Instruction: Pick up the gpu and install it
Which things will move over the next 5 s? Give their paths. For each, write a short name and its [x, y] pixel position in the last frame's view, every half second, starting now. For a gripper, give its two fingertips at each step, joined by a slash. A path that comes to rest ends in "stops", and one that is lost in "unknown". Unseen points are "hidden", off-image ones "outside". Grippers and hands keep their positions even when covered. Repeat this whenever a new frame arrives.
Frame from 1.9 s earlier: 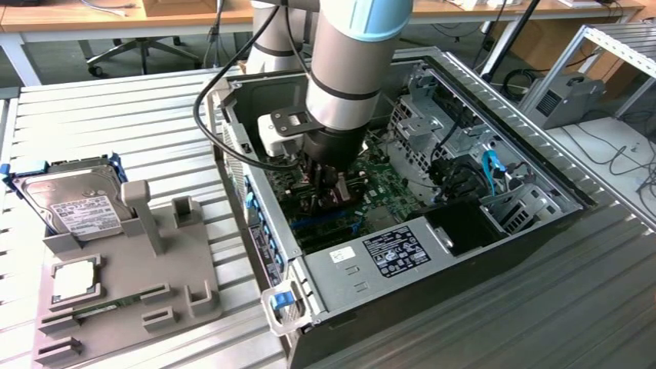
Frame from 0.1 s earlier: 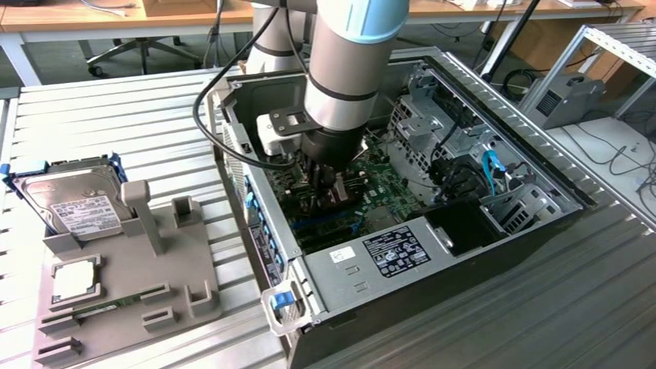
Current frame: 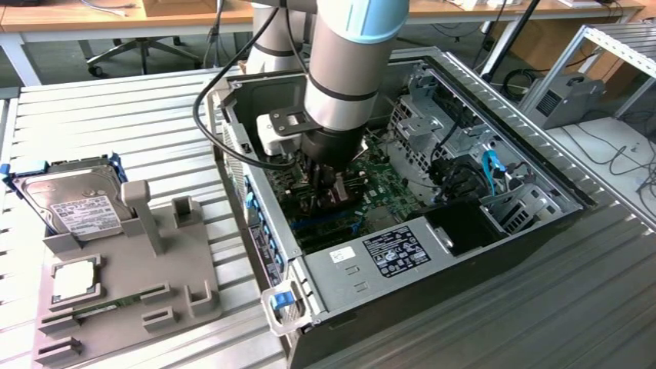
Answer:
gripper: [314, 200]/[318, 209] [314, 201]/[318, 210] [314, 201]/[318, 211] [314, 201]/[318, 211] [312, 197]/[319, 214] [313, 195]/[320, 212] [314, 184]/[321, 201] [316, 183]/[323, 197] [326, 187]/[327, 189] [331, 187]/[331, 187] [320, 190]/[320, 190]

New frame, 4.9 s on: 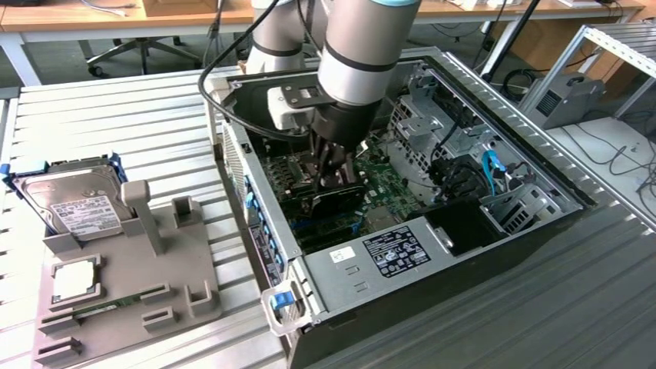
gripper: [324, 189]/[325, 189] [309, 194]/[309, 194] [305, 197]/[305, 198] [303, 200]/[303, 200] [303, 201]/[303, 201] [303, 197]/[303, 198] [306, 193]/[306, 193] [314, 191]/[314, 191] [325, 188]/[325, 188] [334, 184]/[334, 184] [341, 179]/[341, 180]

